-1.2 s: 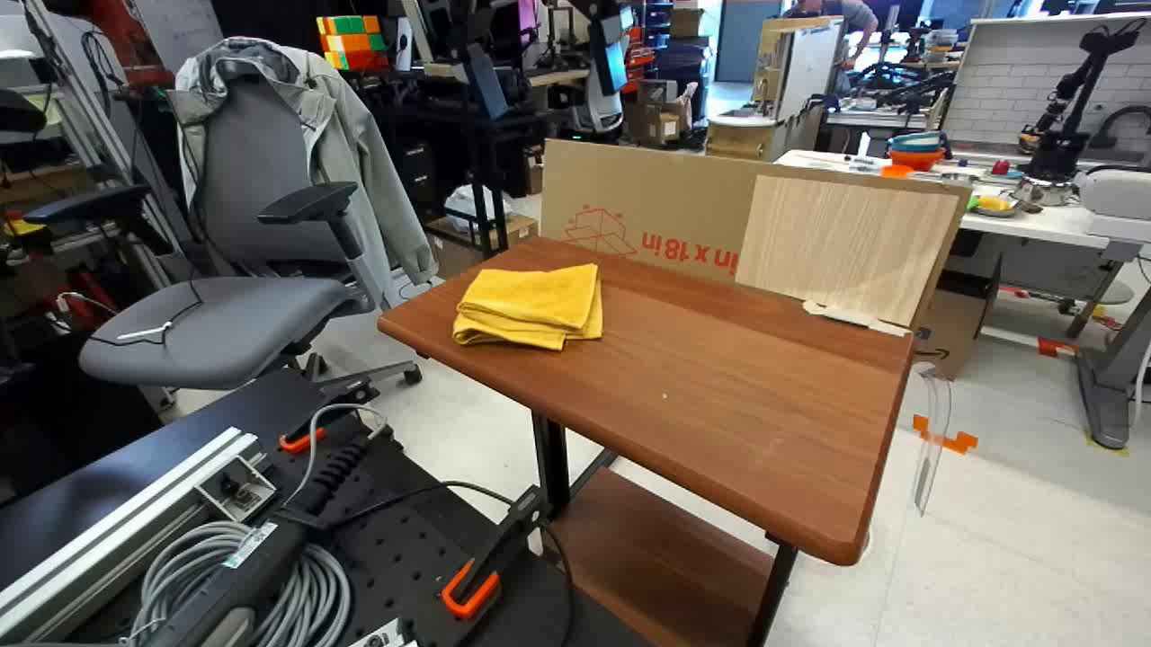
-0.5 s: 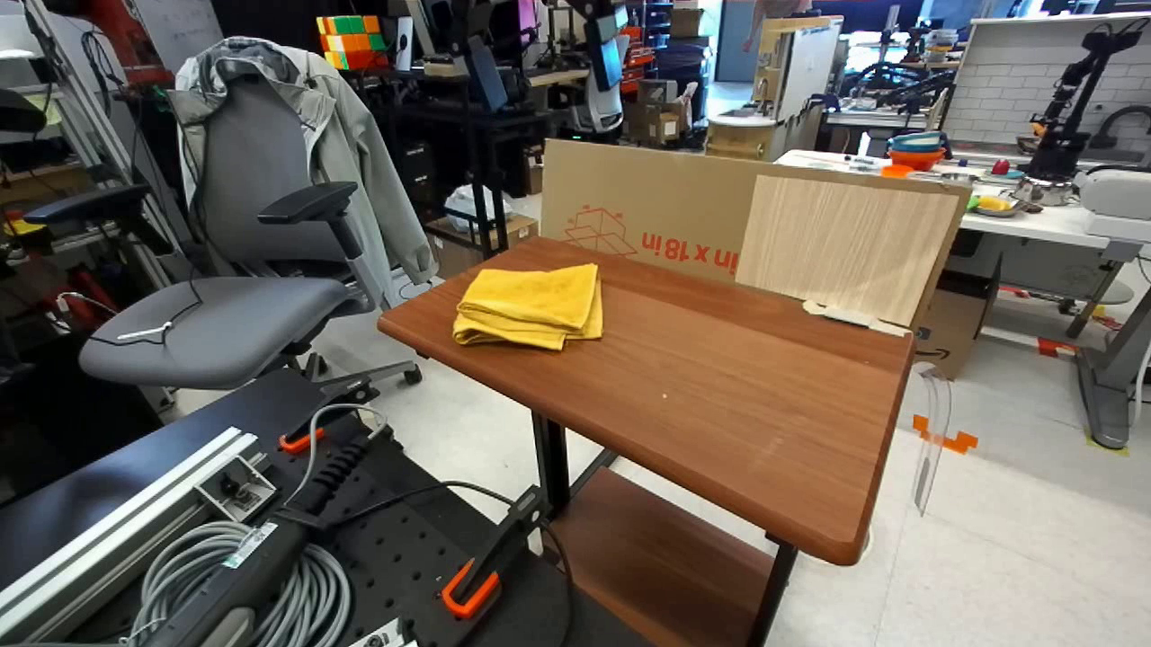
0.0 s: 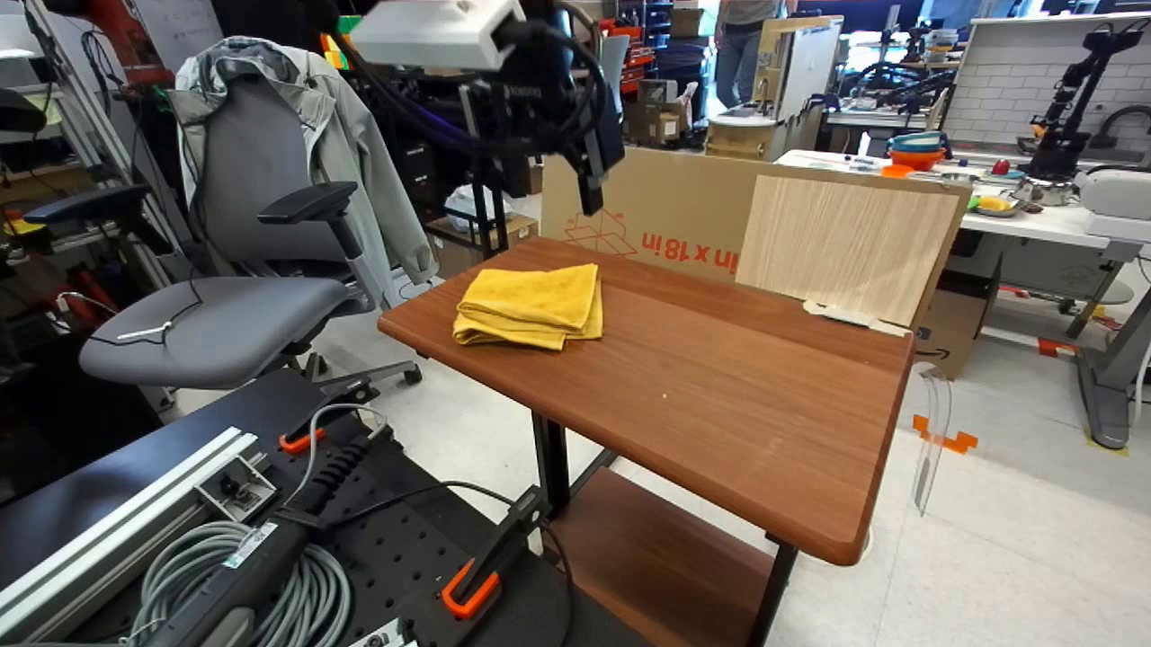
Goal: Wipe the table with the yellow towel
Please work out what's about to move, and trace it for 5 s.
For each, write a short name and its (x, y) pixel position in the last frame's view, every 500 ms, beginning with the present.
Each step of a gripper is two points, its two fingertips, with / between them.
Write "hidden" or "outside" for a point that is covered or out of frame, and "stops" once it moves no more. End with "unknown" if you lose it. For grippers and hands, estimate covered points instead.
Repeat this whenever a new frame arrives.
yellow towel: (530, 304) (530, 304) (530, 304) (530, 304) (550, 304) (599, 317) (729, 385) (798, 434) (790, 417) (732, 356) (674, 295)
gripper: (591, 201)/(521, 186) (603, 269)/(546, 248) (577, 251)/(521, 234) (535, 259)/(489, 243) (547, 313)/(507, 294) (604, 323)/(564, 302) (750, 412)/(703, 372) (808, 476)/(756, 420) (806, 448)/(764, 399) (768, 368)/(742, 336) (677, 311)/(653, 285)

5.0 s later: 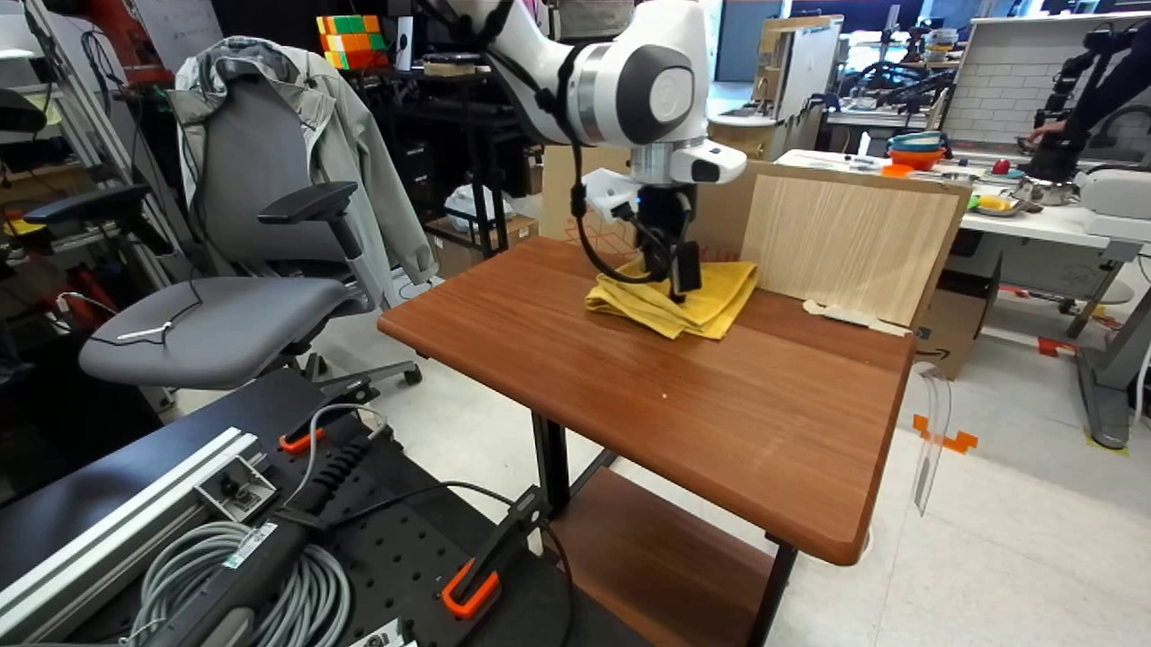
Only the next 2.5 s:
yellow towel: (674, 295) (576, 287) (523, 311) (655, 377) (755, 415) (755, 415)
gripper: (677, 311)/(653, 285) (562, 286)/(530, 264) (535, 323)/(492, 301) (681, 398)/(631, 359) (775, 416)/(719, 367) (781, 251)/(723, 212)

